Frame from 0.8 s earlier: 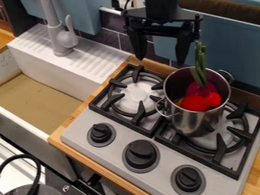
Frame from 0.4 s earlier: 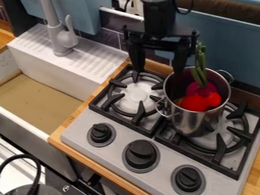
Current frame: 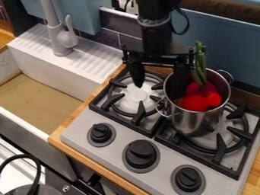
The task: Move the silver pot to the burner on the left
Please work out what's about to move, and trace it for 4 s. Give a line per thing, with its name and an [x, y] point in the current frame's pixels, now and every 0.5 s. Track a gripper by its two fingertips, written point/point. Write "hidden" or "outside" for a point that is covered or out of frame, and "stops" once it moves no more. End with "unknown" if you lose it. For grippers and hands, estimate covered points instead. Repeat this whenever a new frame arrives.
silver pot: [196, 101] [196, 102] [195, 102] [174, 92] [152, 82] [140, 76] [132, 72] [132, 76] [132, 77]
purple toy beet with green stalks: [201, 79] [202, 80] [202, 80] [181, 70] [160, 60] [148, 55] [141, 54] [141, 56] [141, 57]
red toy food: [200, 103] [201, 103] [201, 103] [177, 89] [152, 75] [137, 69] [129, 69] [128, 72] [128, 74]
black robot gripper: [139, 88]/[178, 92] [142, 96]/[176, 99] [152, 103]/[171, 102] [137, 90]/[151, 90] [122, 77]/[130, 77] [112, 71]/[119, 72] [105, 70]/[113, 72] [104, 72]/[111, 75] [102, 72]/[115, 74]

